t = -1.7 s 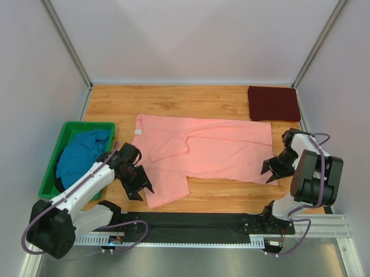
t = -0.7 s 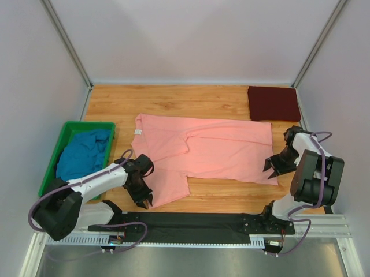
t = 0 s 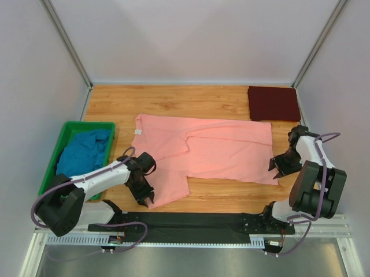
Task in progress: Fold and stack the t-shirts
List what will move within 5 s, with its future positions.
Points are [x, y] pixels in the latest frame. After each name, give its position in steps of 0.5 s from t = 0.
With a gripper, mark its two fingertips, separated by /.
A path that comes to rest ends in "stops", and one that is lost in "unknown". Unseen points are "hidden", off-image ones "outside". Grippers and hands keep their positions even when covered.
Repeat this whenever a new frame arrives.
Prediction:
pink t-shirt: [199, 154] [200, 154] [200, 154] [201, 153] [203, 151] [204, 148] [204, 144] [205, 141] stops
robot's left gripper: [148, 206]/[152, 203] [147, 208]/[150, 206] [151, 202]/[151, 202] [151, 196]/[151, 196] [149, 179]/[149, 179] [147, 161]/[147, 161] [144, 138]/[144, 138] [145, 130]/[145, 130] [146, 122]/[146, 122] stops
robot's right gripper: [271, 171]/[275, 178] [271, 174]/[276, 180] [269, 180]/[273, 187] [269, 182]/[271, 184] [274, 182]/[274, 182] [277, 170]/[277, 170] [273, 159]/[273, 159] [271, 154]/[271, 154] [270, 149]/[270, 149] [270, 147]/[270, 147] [269, 146]/[269, 146]

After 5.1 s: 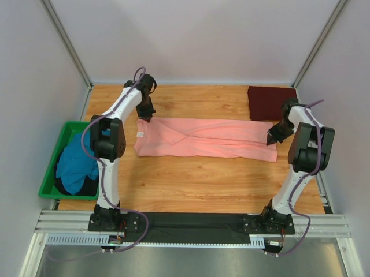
robot's left gripper: [148, 121]/[148, 121] [138, 124]/[145, 122] [143, 153]/[151, 150] [142, 160]/[147, 159] [139, 158]/[139, 158] [138, 155]/[144, 154] [143, 160]/[147, 158] [142, 158]/[143, 157] [144, 156]/[149, 154] stops
robot's right gripper: [269, 145]/[269, 145] [270, 146]/[275, 152] [269, 154]/[275, 160] [270, 158]/[274, 162] [273, 159]/[273, 159] [273, 161]/[273, 161] stops

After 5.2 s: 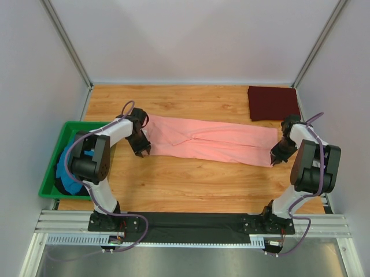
robot's left gripper: [143, 156]/[148, 154] [141, 153]/[144, 151] [144, 154]/[148, 151] [140, 155]/[144, 153] [138, 152]/[143, 150] [142, 154]/[146, 152] [139, 156]/[144, 154] [141, 141]/[148, 138] [139, 157]/[145, 153] [137, 164]/[143, 160] [137, 165]/[142, 161]
robot's right gripper: [274, 165]/[274, 165] [275, 166]/[275, 166] [275, 166]/[275, 166] [276, 169]/[276, 169] [275, 174]/[275, 174] [275, 176]/[275, 176] [275, 176]/[276, 176] [239, 136]/[244, 138] [179, 131]/[184, 130] [167, 144]/[171, 142] [171, 143]/[175, 141]

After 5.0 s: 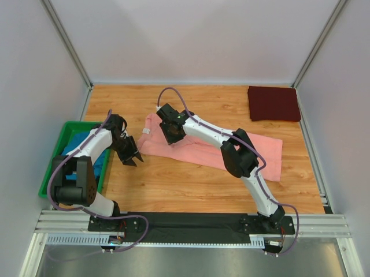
robot's left gripper: [137, 165]/[142, 161] [137, 165]/[142, 161] [136, 165]/[142, 161] [136, 165]/[142, 161] [136, 166]/[141, 162] [135, 164]/[141, 160] [135, 161]/[141, 157] [137, 159]/[143, 155] [138, 155]/[145, 150] [143, 153]/[143, 153] [142, 157]/[142, 157]
robot's right gripper: [171, 143]/[175, 141] [174, 146]/[178, 145] [177, 144]/[177, 144] [183, 133]/[183, 133] [191, 128]/[191, 128] [195, 122]/[195, 122] [195, 122]/[199, 122] [193, 125]/[198, 125] [194, 133]/[198, 133] [200, 131]/[200, 131] [201, 130]/[201, 130]

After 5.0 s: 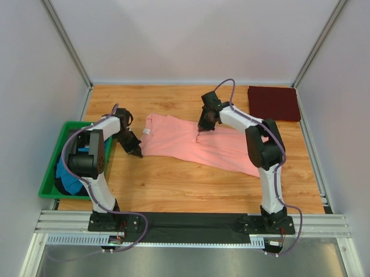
pink t-shirt: [210, 147] [208, 148] [208, 148] [208, 148] [208, 149] [209, 150] [208, 152] [208, 152] [210, 145] [212, 137] [212, 137]
robot's left gripper: [141, 157]/[141, 157] [139, 158]/[139, 158] [139, 159]/[139, 159] [139, 159]/[139, 159] [139, 161]/[139, 161] [137, 163]/[137, 163] [132, 160]/[136, 158] [155, 148]/[158, 145] [163, 123]/[167, 121] [171, 108]/[174, 104] [169, 119]/[173, 115]
robot's right gripper: [201, 129]/[201, 129] [227, 133]/[232, 135] [259, 172]/[265, 176] [270, 178]/[276, 184] [272, 178]/[276, 183] [279, 179]/[279, 179] [274, 180]/[278, 185] [270, 162]/[277, 171] [270, 155]/[277, 166] [265, 165]/[274, 175] [257, 173]/[263, 177]

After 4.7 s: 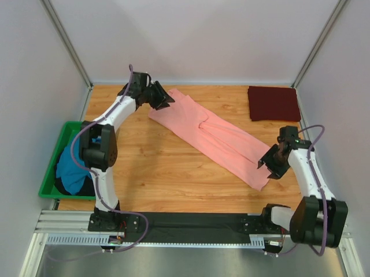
robot's left gripper: [170, 105]/[174, 101] [165, 127]/[170, 123] [168, 126]/[173, 122] [174, 125]/[178, 121] [175, 123]/[178, 120] [173, 127]/[176, 125] [172, 123]/[176, 121] [165, 134]/[169, 131] [163, 133]/[167, 130] [164, 128]/[169, 124] [163, 131]/[166, 129]
robot's right gripper: [259, 168]/[268, 176] [262, 182]/[268, 186] [263, 187]/[268, 191] [262, 177]/[267, 181] [259, 180]/[264, 184] [259, 173]/[264, 176] [260, 168]/[264, 172] [259, 164]/[264, 167] [261, 165]/[266, 168] stops

